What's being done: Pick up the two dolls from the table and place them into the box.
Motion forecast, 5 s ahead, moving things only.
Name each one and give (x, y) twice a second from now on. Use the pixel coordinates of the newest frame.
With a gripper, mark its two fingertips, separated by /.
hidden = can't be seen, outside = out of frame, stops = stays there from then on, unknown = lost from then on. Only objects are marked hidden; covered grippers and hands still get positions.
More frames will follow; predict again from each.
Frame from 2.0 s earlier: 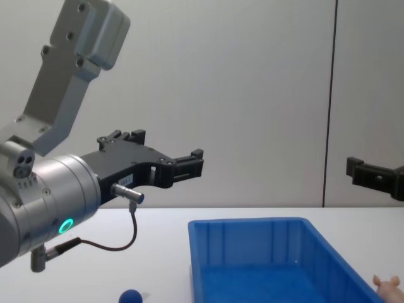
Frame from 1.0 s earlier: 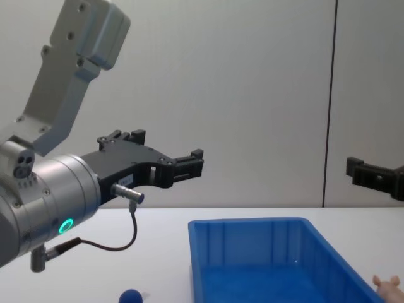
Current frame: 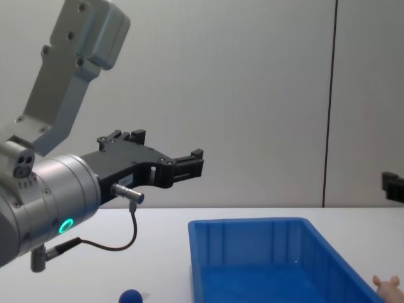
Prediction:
brown toy lion: hidden hidden hidden hidden hidden hidden (402, 224) (364, 169) (293, 278) (271, 292) (271, 292)
right gripper: (387, 181)/(403, 172) outside outside outside outside outside outside (365, 179)/(389, 172) (292, 198)/(323, 190) (282, 212)/(332, 199) (317, 221)/(367, 206)

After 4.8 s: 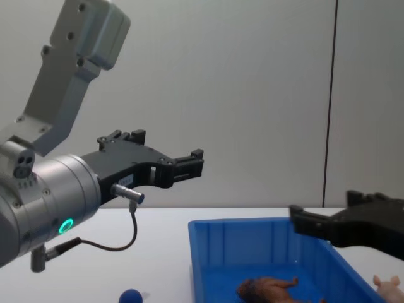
pink toy pig: (390, 292) (390, 292) (390, 292) (390, 292) (388, 280) (385, 259) (382, 239) (343, 261) (313, 282) stops
right gripper: (295, 213)/(353, 199) (351, 232)/(389, 218) (384, 259)/(403, 244) (386, 288)/(403, 274) (381, 286)/(403, 273) (378, 264)/(403, 253) (375, 241)/(402, 233) (323, 209)/(357, 200) (282, 190)/(328, 178) (294, 194)/(348, 180) (335, 198)/(379, 184)

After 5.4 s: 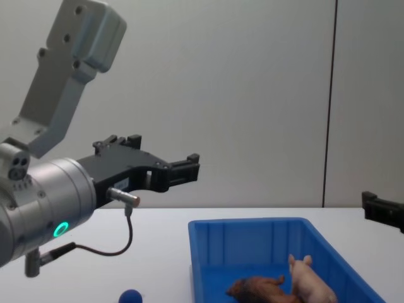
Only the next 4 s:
round blue toy: (131, 298) (131, 298) (131, 298) hidden hidden (136, 285) (161, 233) (198, 229) (240, 282)
left gripper: (136, 141)/(194, 162) (115, 178)/(174, 196) (100, 232)/(158, 250) (95, 276)/(149, 293) (108, 286)/(145, 296) (123, 283)/(147, 287) (148, 225)/(169, 229) (183, 177)/(210, 182) (224, 150)/(263, 158)
right gripper: (367, 200)/(403, 187) (375, 201)/(403, 188) (378, 201)/(403, 189) stops

